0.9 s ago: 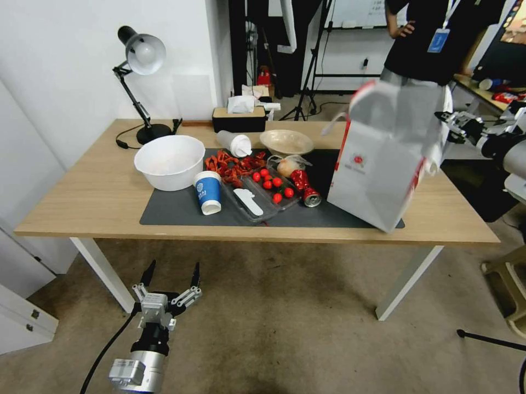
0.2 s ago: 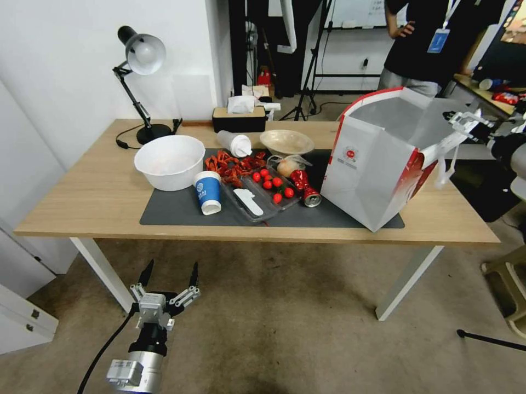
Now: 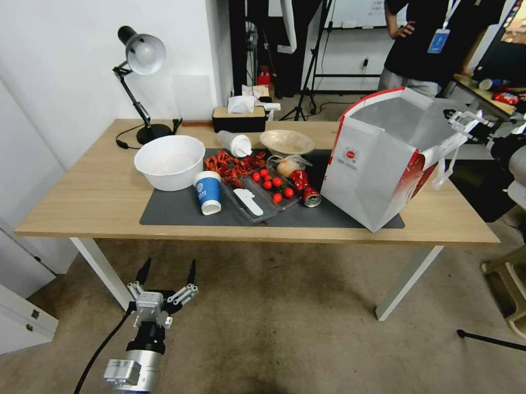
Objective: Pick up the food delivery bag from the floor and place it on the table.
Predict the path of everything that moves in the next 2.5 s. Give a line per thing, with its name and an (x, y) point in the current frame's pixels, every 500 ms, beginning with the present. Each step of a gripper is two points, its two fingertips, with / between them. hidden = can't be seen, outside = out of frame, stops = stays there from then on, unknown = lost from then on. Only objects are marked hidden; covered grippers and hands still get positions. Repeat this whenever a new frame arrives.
robot's left gripper: (152, 258)/(195, 260) (145, 251)/(189, 251) (148, 247)/(192, 249) (152, 251)/(195, 254) (156, 253)/(198, 256) (156, 254)/(198, 256)
robot's right gripper: (485, 131)/(447, 110) (447, 114)/(398, 118) (420, 172)/(370, 186) (404, 244)/(360, 247) (394, 259)/(353, 263) (394, 259)/(352, 263)

